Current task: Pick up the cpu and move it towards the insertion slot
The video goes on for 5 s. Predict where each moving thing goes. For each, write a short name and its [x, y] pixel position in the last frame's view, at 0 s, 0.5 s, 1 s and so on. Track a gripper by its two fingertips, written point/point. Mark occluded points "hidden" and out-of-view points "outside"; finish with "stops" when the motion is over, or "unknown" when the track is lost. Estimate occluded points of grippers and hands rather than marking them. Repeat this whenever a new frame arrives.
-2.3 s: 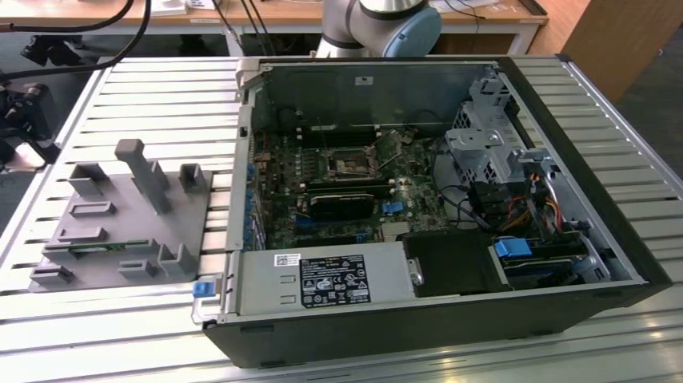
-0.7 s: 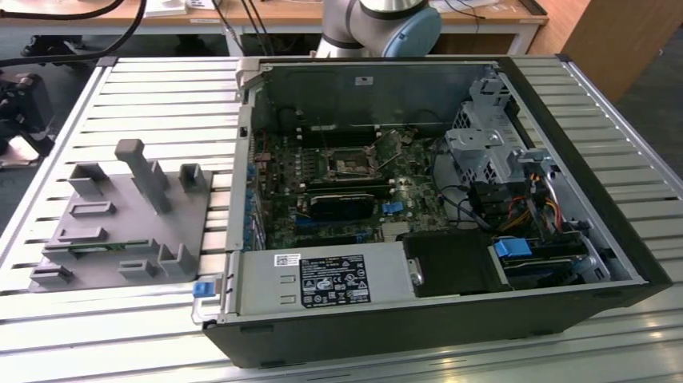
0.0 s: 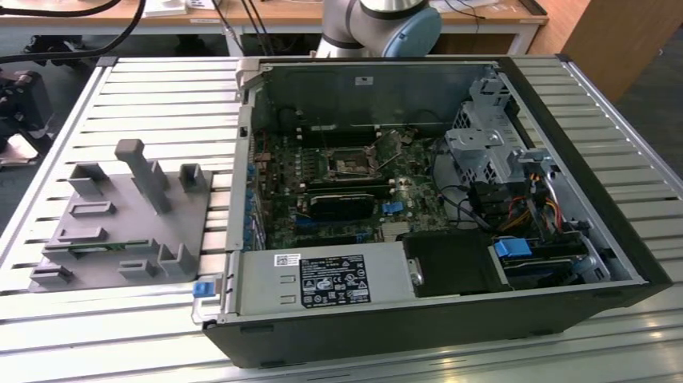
square metallic CPU chip: [16, 150] [20, 149] [22, 148] [21, 144] [20, 141] [19, 137] [19, 135] stops
gripper: [42, 148]/[2, 149] [46, 148]/[7, 149] [49, 147]/[9, 148] [45, 142]/[5, 143] [41, 138]/[0, 138] [42, 136]/[1, 136] [45, 135]/[4, 135] [47, 134]/[5, 134] stops

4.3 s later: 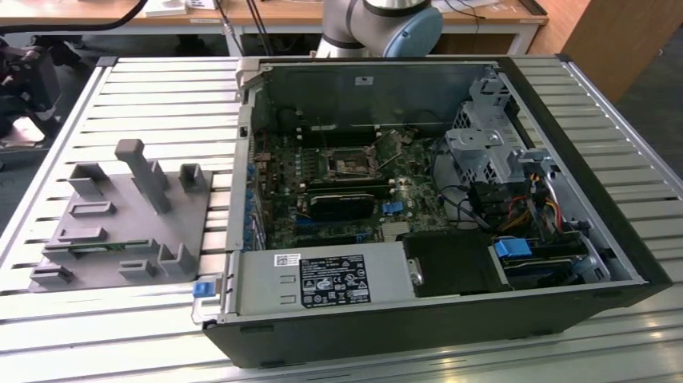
square metallic CPU chip: [21, 132] [22, 131] [22, 130] [22, 129] [23, 128] [25, 127] [27, 126] [29, 125] [31, 124] [30, 120] [25, 114]
gripper: [49, 132]/[7, 132] [50, 130]/[8, 130] [50, 129]/[8, 129] [50, 128]/[8, 129] [51, 127]/[9, 128] [53, 127]/[11, 127] [54, 126]/[12, 126] [57, 125]/[15, 126] [59, 124]/[17, 125] [56, 119]/[13, 119] [49, 110]/[5, 110]

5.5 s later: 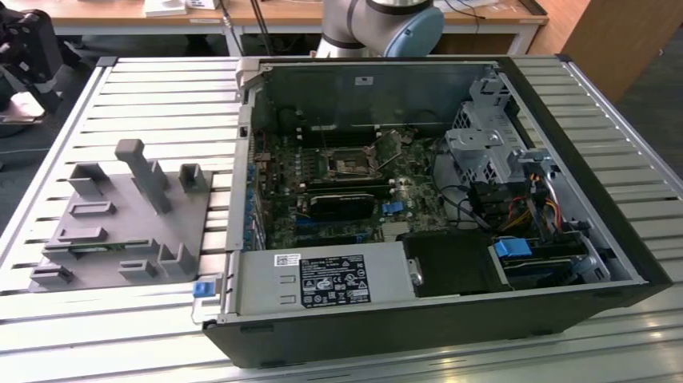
square metallic CPU chip: [21, 107] [27, 107] [34, 107] [40, 107] [45, 107] [51, 107] [56, 106] [61, 106] [65, 105] [70, 105] [76, 105]
gripper: [49, 106]/[5, 107] [56, 106]/[12, 106] [62, 106]/[18, 106] [67, 106]/[23, 106] [72, 106]/[28, 106] [77, 105]/[34, 105] [82, 105]/[38, 105] [87, 105]/[43, 105] [91, 105]/[48, 105] [96, 105]/[53, 105] [101, 105]/[58, 105]

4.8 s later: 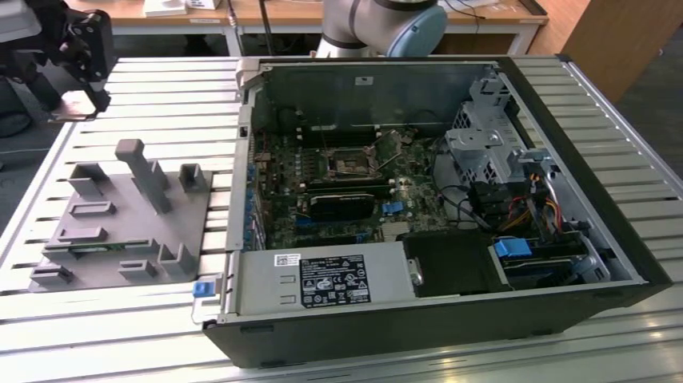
square metallic CPU chip: [74, 105] [79, 105] [83, 105] [87, 105] [92, 105] [97, 104] [101, 104] [105, 104] [109, 104] [113, 103] [117, 103]
gripper: [99, 105]/[56, 105] [104, 105]/[61, 105] [109, 104]/[66, 104] [114, 104]/[71, 104] [119, 104]/[76, 104] [123, 104]/[80, 104] [127, 104]/[84, 104] [131, 104]/[89, 104] [135, 103]/[93, 103] [140, 103]/[97, 103] [144, 103]/[102, 103]

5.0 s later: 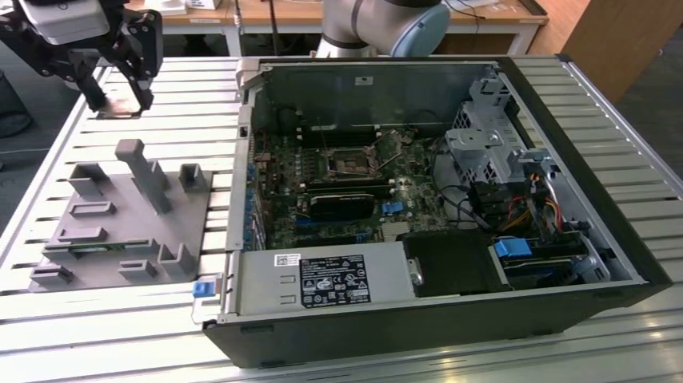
square metallic CPU chip: [117, 103] [122, 103] [127, 103] [131, 103] [135, 103] [140, 103] [145, 103] [151, 102] [156, 102] [162, 102] [168, 101]
gripper: [144, 103]/[102, 103] [148, 103]/[106, 103] [152, 103]/[111, 103] [156, 103]/[115, 103] [160, 102]/[118, 102] [164, 102]/[123, 102] [170, 102]/[129, 102] [175, 102]/[134, 102] [181, 102]/[140, 102] [186, 102]/[145, 102] [192, 101]/[151, 101]

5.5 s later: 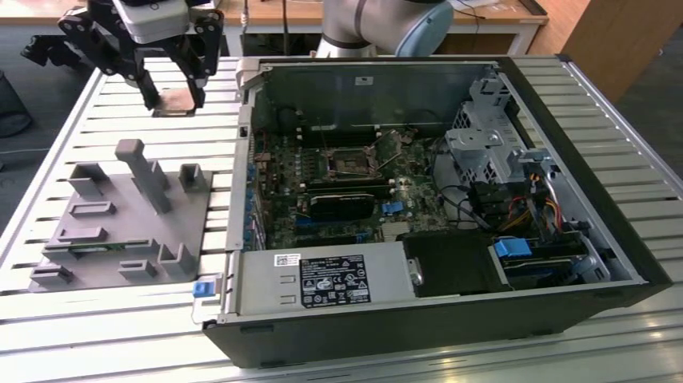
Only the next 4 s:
square metallic CPU chip: [174, 101] [181, 101] [188, 101] [192, 101] [201, 100] [211, 100] [219, 100] [225, 100] [231, 99]
gripper: [197, 101]/[157, 101] [203, 101]/[163, 101] [210, 101]/[169, 101] [215, 101]/[174, 101] [227, 101]/[187, 100] [234, 100]/[194, 100] [242, 100]/[202, 100] [248, 100]/[208, 100] [253, 100]/[213, 100]

